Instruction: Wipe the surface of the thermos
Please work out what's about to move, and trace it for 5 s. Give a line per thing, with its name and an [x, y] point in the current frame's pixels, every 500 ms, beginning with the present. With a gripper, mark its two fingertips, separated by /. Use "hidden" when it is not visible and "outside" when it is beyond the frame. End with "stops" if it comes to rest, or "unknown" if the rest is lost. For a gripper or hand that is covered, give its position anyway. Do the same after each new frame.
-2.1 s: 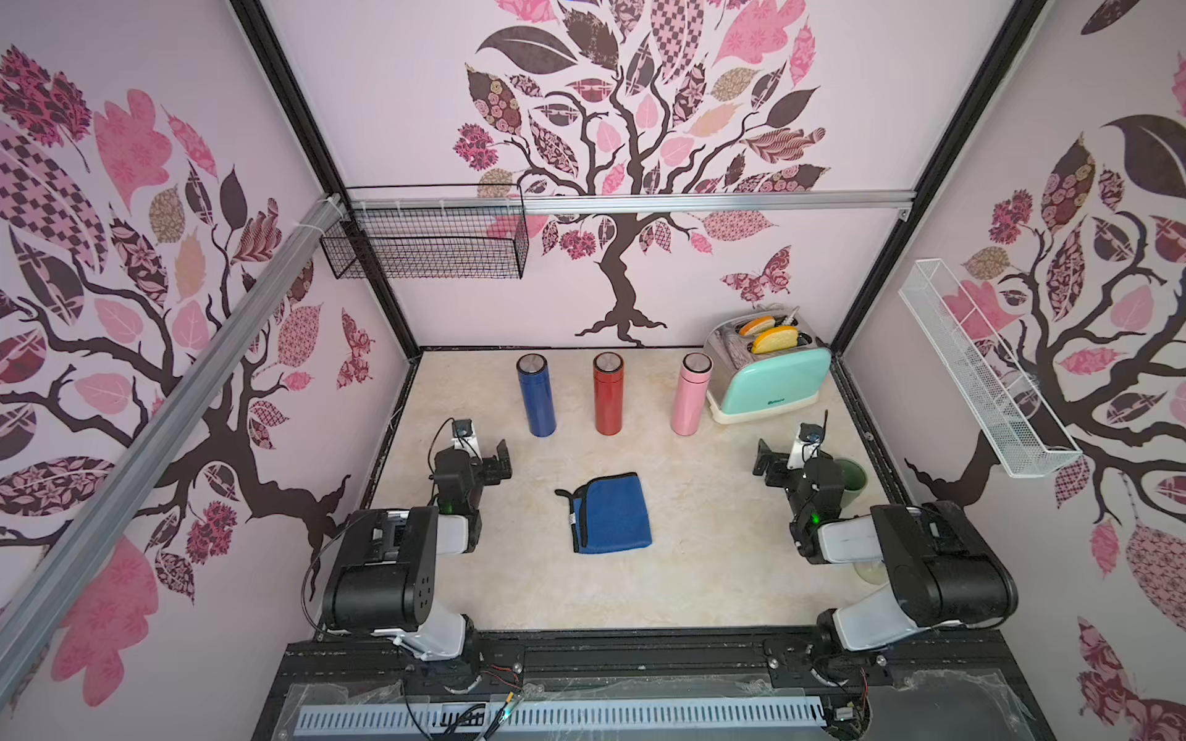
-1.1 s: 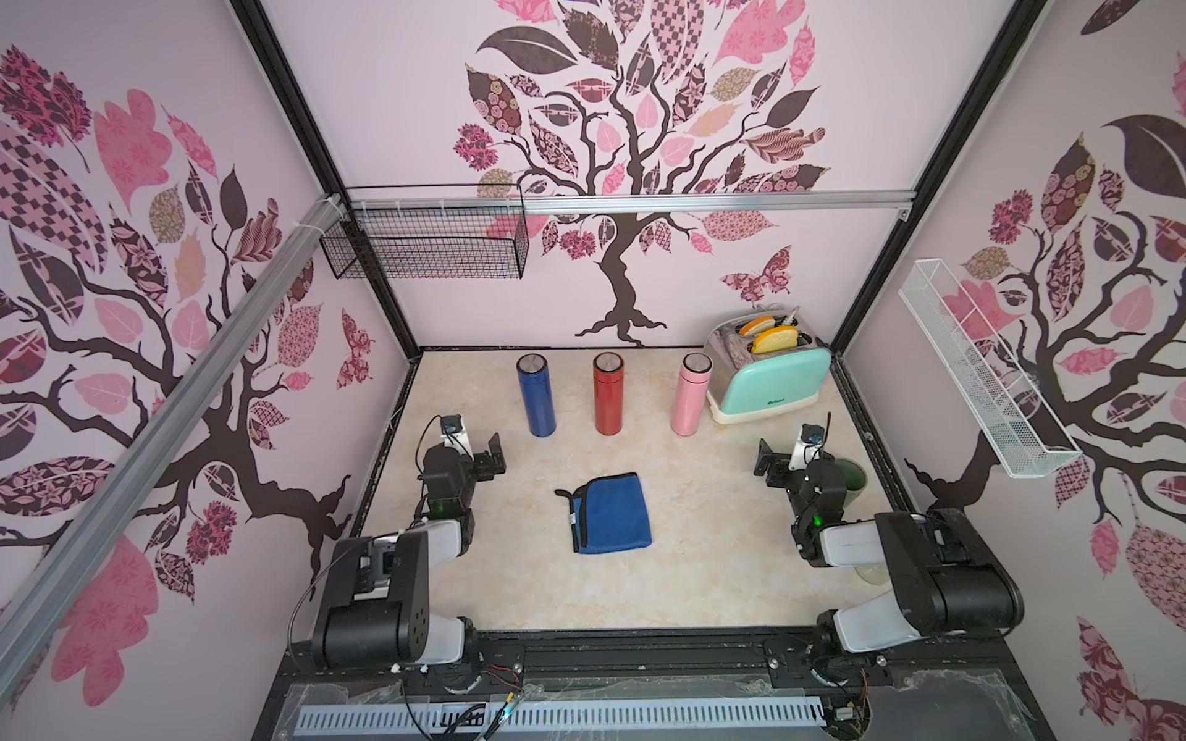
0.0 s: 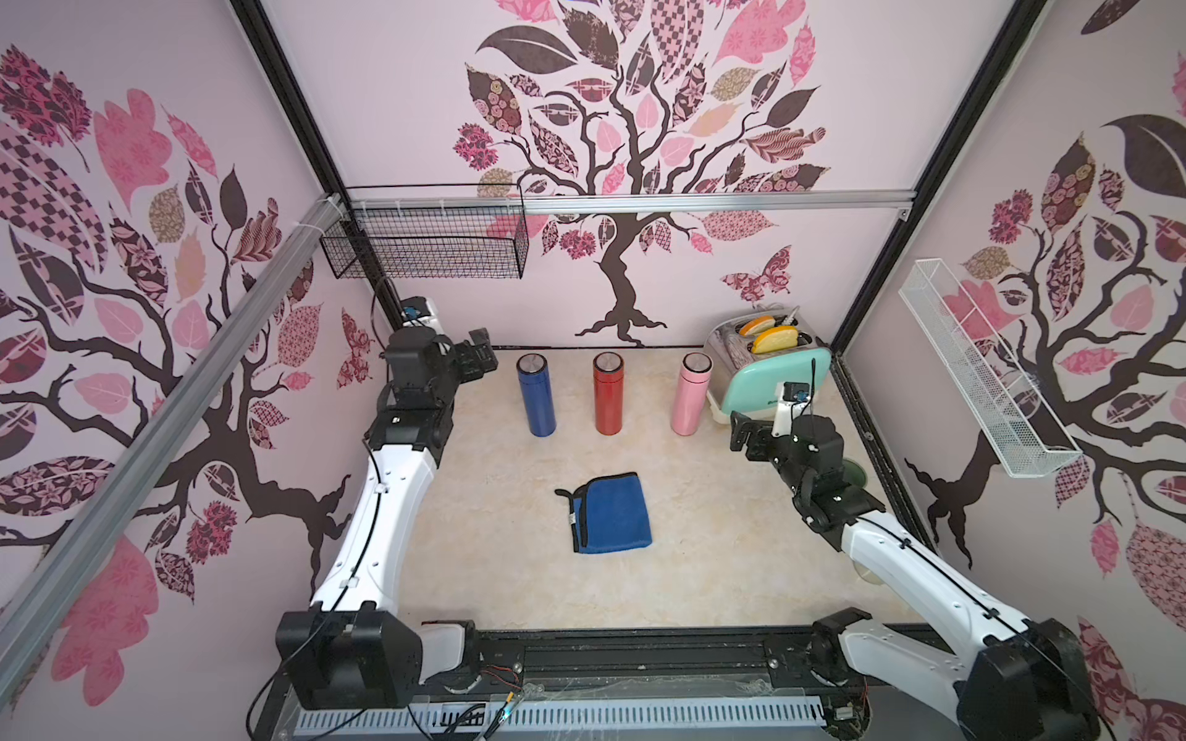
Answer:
blue thermos: [536, 395] [536, 395] [536, 395] [536, 395] [536, 395] [532, 403] [520, 418] [519, 431] [519, 445] [559, 461] [586, 479]
blue cloth with black trim: [610, 513] [610, 513] [610, 513] [610, 513] [610, 513] [610, 513] [610, 515] [609, 513] [608, 511] [634, 484] [647, 462]
robot's left gripper: [439, 345]/[487, 333] [489, 365]/[533, 361] [505, 371]/[548, 372] [513, 376]/[552, 378] [519, 373]/[545, 376] [515, 379]/[542, 383] [496, 394]/[527, 398] [485, 410]/[517, 413] [495, 422]/[526, 425] [546, 426]/[574, 437] [578, 447]/[601, 467]
robot's right gripper: [731, 415]/[776, 415] [668, 465]/[706, 448] [640, 496]/[673, 472] [631, 505]/[662, 480] [631, 508]/[662, 482] [619, 513]/[648, 485] [605, 525]/[631, 495] [606, 527]/[625, 504] [617, 514]/[617, 513] [657, 476]/[658, 476] [650, 461]/[651, 460]

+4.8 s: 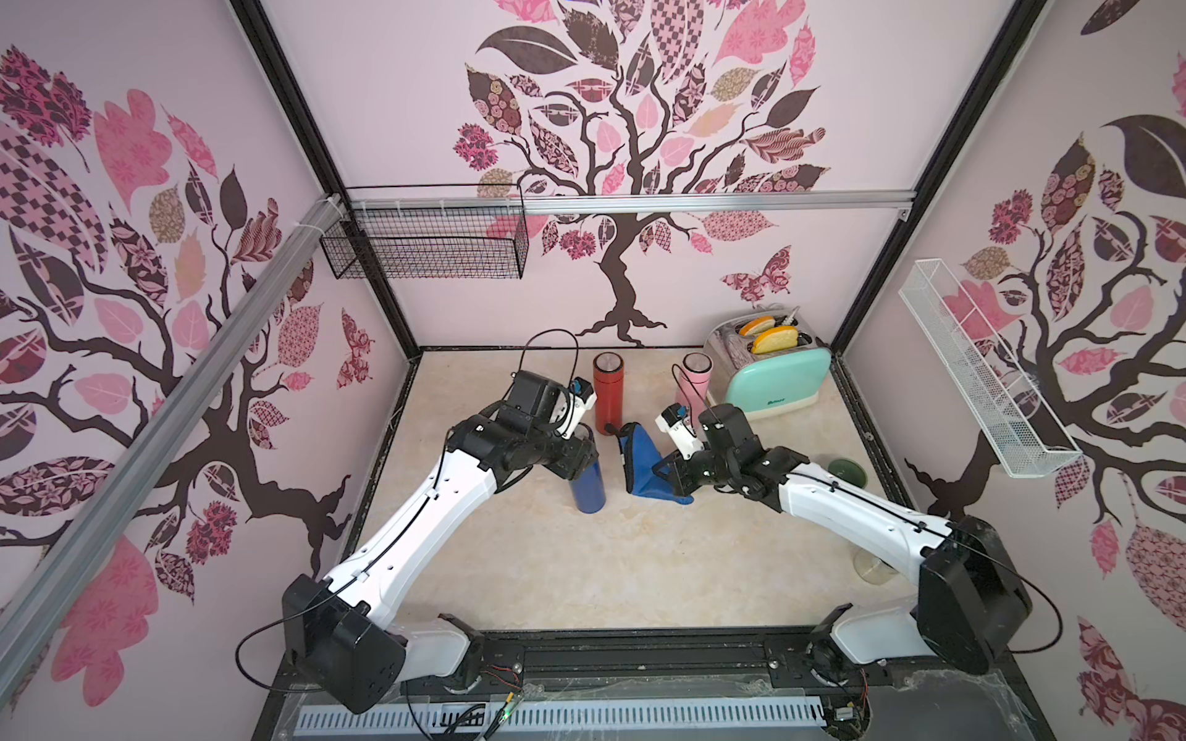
blue cloth with black trim: [650, 467] [641, 456] [634, 459] [630, 463] [623, 490] [621, 495] [617, 467] [612, 498] [613, 472] [612, 490] [614, 498]
robot's left gripper: [568, 440]/[592, 456] [583, 462]/[604, 485] [580, 466]/[601, 489] [580, 465]/[602, 486] [581, 464]/[604, 484] [576, 465]/[601, 483] [570, 464]/[597, 478] [562, 460]/[591, 470] [560, 456]/[590, 462] stops
robot's right gripper: [654, 468]/[655, 468] [638, 451]/[639, 451] [629, 458]/[630, 458] [622, 460]/[622, 459] [610, 487]/[611, 487] [612, 494]/[612, 493] [605, 466]/[606, 465] [609, 503]/[609, 503] [606, 473]/[606, 473] [607, 500]/[608, 500] [601, 483]/[602, 482]

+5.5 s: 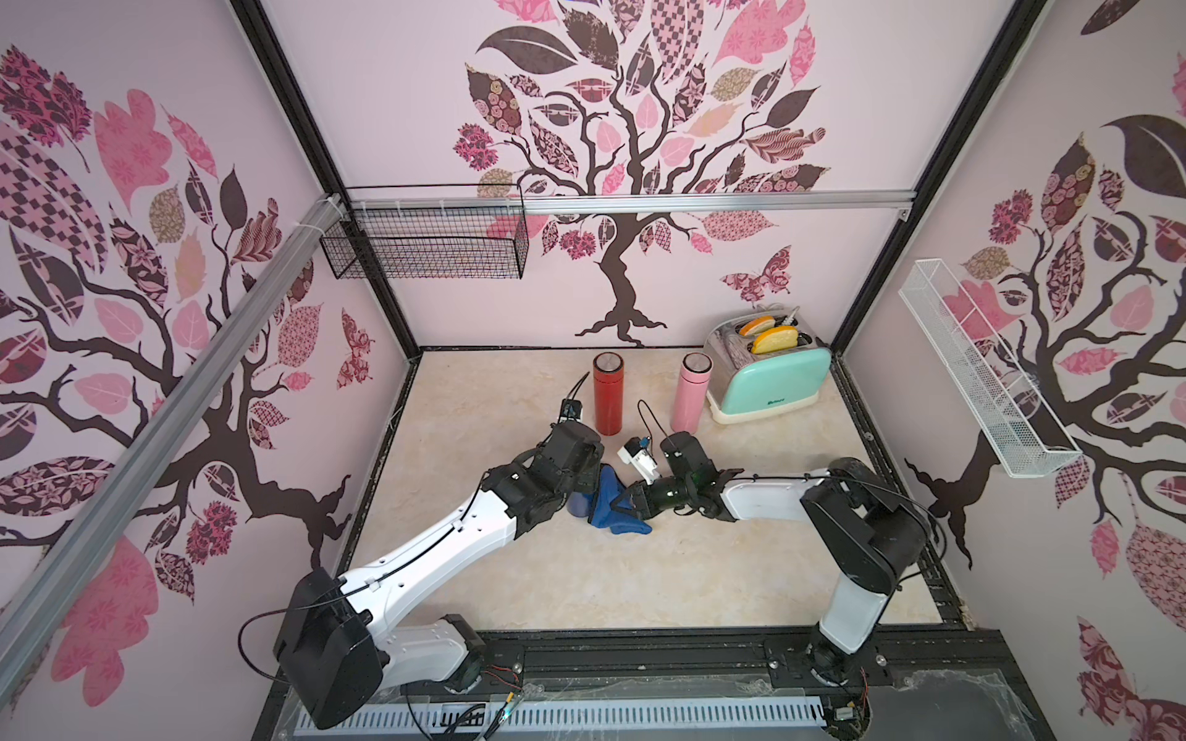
blue cloth with black trim: [617, 502] [641, 491] [625, 488] [611, 480] [604, 476] [598, 492] [594, 480] [591, 477] [593, 474] [595, 492] [643, 467]
robot's left gripper: [560, 451]/[590, 457] [570, 434]/[599, 442] [576, 431]/[604, 439] [579, 432]/[607, 441] [579, 432]/[607, 441] [579, 432]/[607, 441] [579, 431]/[607, 441] [579, 432]/[607, 442] [579, 432]/[606, 442] [576, 435]/[604, 444] [571, 445]/[598, 458]
robot's right gripper: [612, 505]/[612, 505] [651, 490]/[651, 489] [640, 511]/[640, 510] [624, 483]/[624, 482] [615, 477]/[615, 475] [608, 505]/[609, 504] [599, 462]/[599, 461] [601, 499]/[601, 499] [597, 460]/[598, 459] [606, 496]/[607, 495] [666, 478]/[667, 477]

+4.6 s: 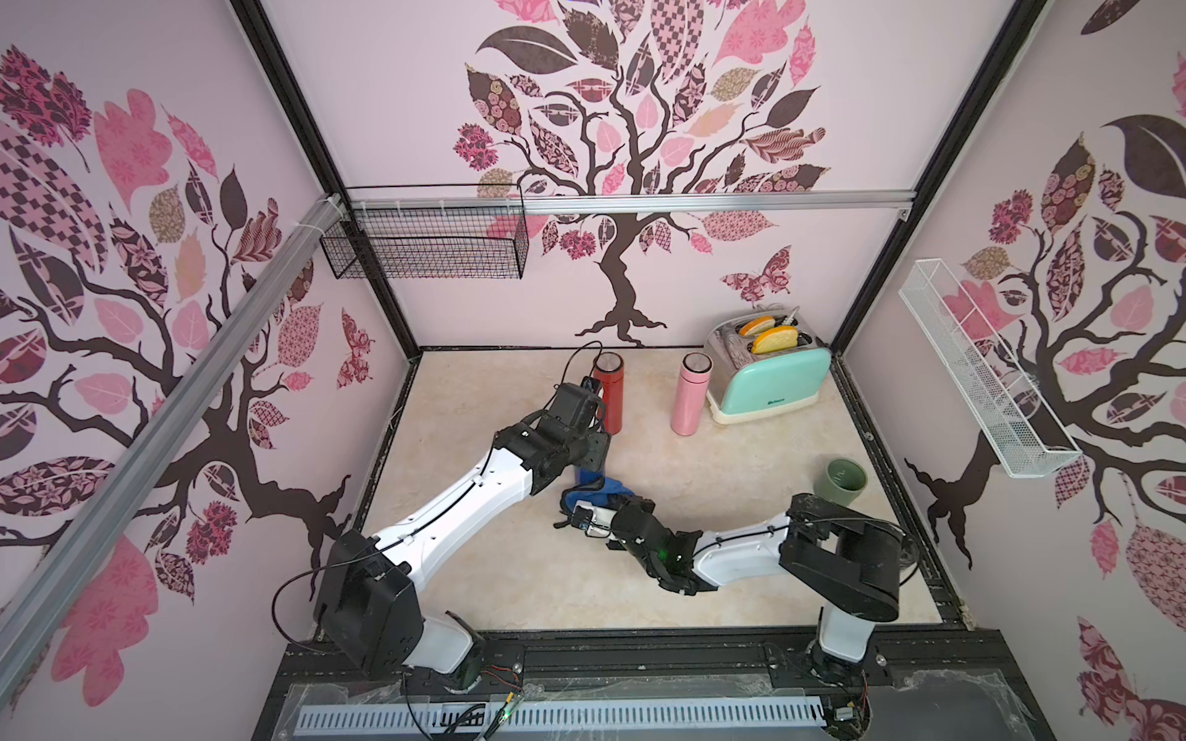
blue thermos: [586, 463] [586, 472] [612, 489] [610, 493] [608, 497] [609, 500] [610, 504] [611, 507] [612, 505] stops
blue cloth with black trim: [595, 495] [650, 463] [636, 437] [638, 468] [640, 499] [640, 505] [639, 494] stops
robot's left gripper: [576, 436]/[603, 446] [573, 447]/[599, 460] [603, 463]/[621, 487] [605, 474]/[617, 503] [606, 475]/[618, 505] [606, 477]/[618, 508] [608, 479]/[618, 510] [614, 481]/[623, 513] [614, 482]/[623, 514] [611, 474]/[627, 501] [606, 465]/[627, 488]
robot's right gripper: [611, 496]/[612, 495] [674, 471]/[675, 470] [647, 442]/[648, 441] [632, 475]/[632, 475] [628, 508]/[629, 507] [620, 485]/[620, 485] [607, 484]/[607, 483] [610, 494]/[610, 493] [601, 486]/[601, 486] [624, 497]/[625, 497] [626, 485]/[627, 485]

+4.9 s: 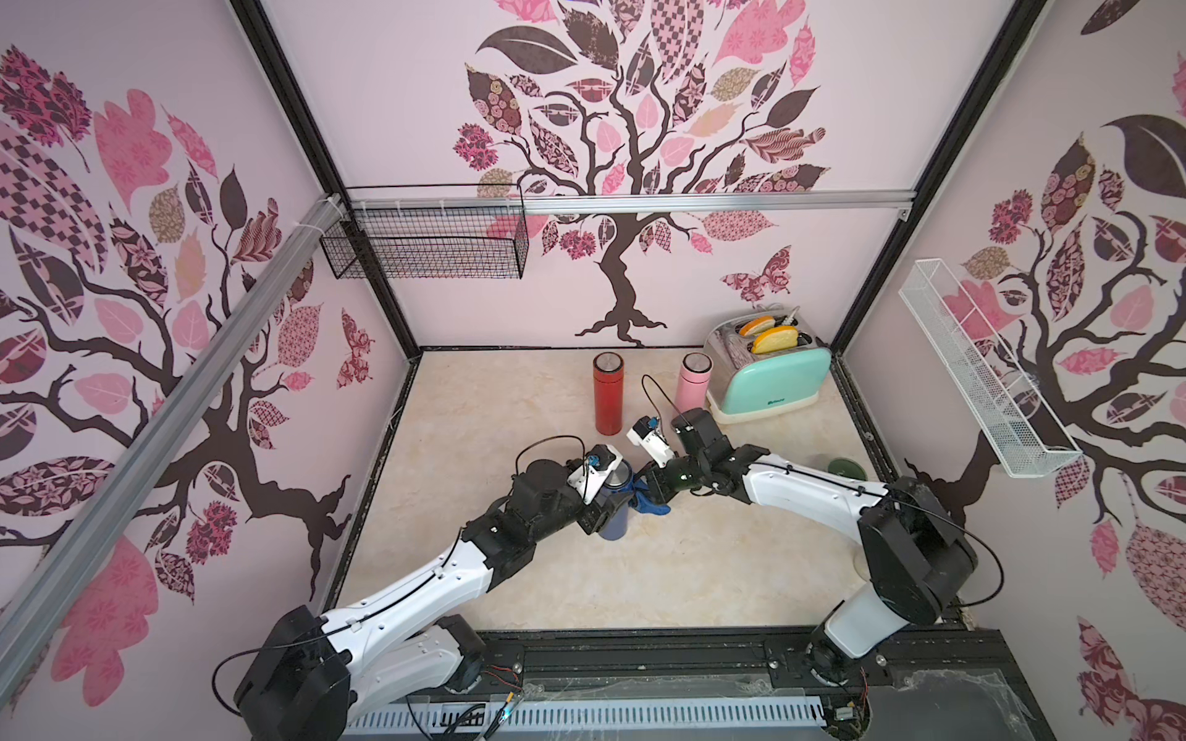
blue thermos: [613, 498] [607, 489] [604, 484] [605, 482] [606, 482] [606, 482] [606, 482] [606, 482] [600, 484] [566, 471] [547, 462]
blue cloth with black trim: [643, 489] [642, 487] [643, 469] [642, 458] [624, 450] [607, 445] [610, 448] [599, 441] [617, 456] [640, 458] [631, 468]
robot's left gripper: [607, 468]/[628, 491] [599, 458]/[623, 478] [593, 458]/[618, 478] [603, 455]/[627, 477] [607, 456]/[629, 477] [607, 454]/[630, 475] [610, 455]/[632, 477] [605, 454]/[628, 475] [602, 459]/[625, 481] [534, 446]/[562, 447] [502, 457]/[512, 439]
robot's right gripper: [627, 487]/[627, 486] [626, 491]/[626, 491] [644, 462]/[645, 462] [643, 463]/[644, 462] [623, 458]/[623, 458] [595, 448]/[595, 447] [624, 468]/[624, 467] [591, 444]/[592, 443] [621, 466]/[621, 465] [644, 464]/[645, 464] [629, 473]/[629, 473]

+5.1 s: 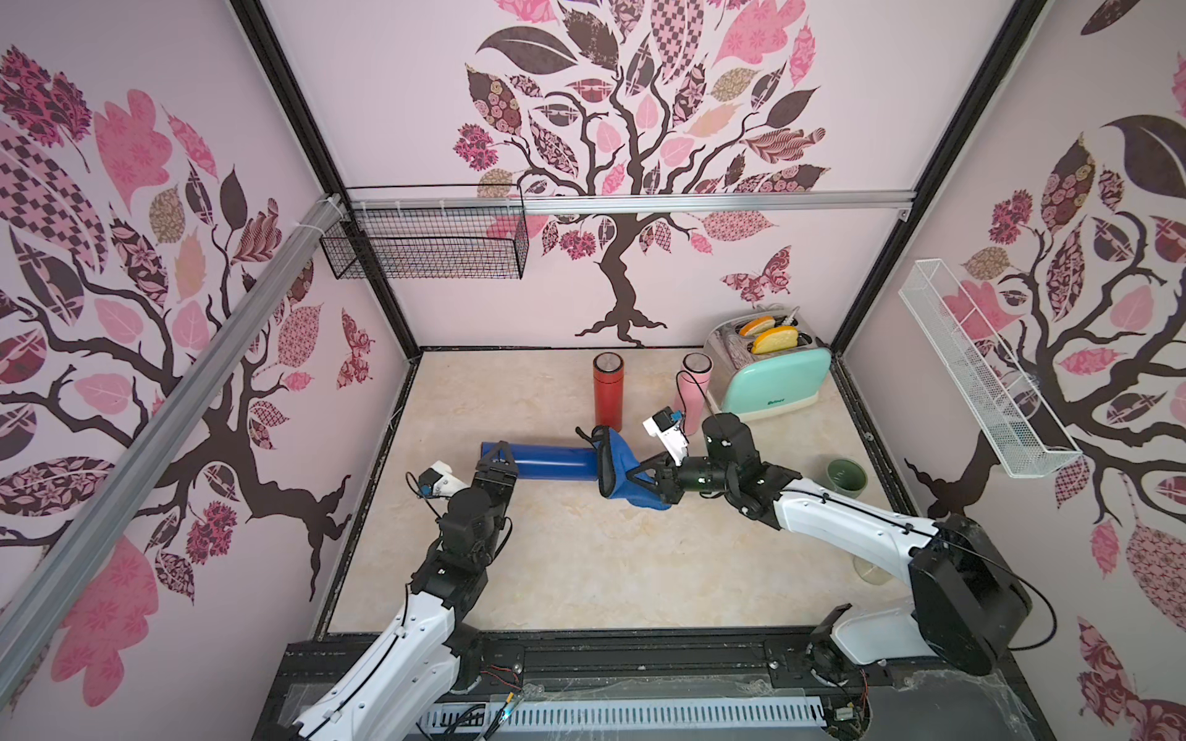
blue thermos: [545, 461] [549, 458] [552, 456] [552, 456] [552, 456] [552, 456] [554, 461] hidden hidden hidden [515, 400]
blue cloth with black trim: [628, 471] [623, 461] [624, 454] [624, 456] [630, 441] [626, 471] [625, 450] [617, 476] [610, 503] [602, 520] [601, 527]
robot's left gripper: [501, 466]/[507, 446] [514, 467]/[511, 445] [517, 466]/[513, 445] [517, 465]/[513, 444] [518, 466]/[513, 446] [517, 467]/[512, 446] [517, 465]/[518, 444] [483, 406]/[511, 393] [491, 371]/[520, 368] stops
robot's right gripper: [627, 474]/[628, 473] [618, 467]/[619, 466] [622, 457]/[622, 457] [615, 462]/[615, 462] [622, 444]/[622, 444] [617, 473]/[617, 472] [618, 453]/[618, 452] [618, 470]/[619, 470] [609, 513]/[610, 512] [601, 531]/[609, 519] [597, 535]/[605, 521]

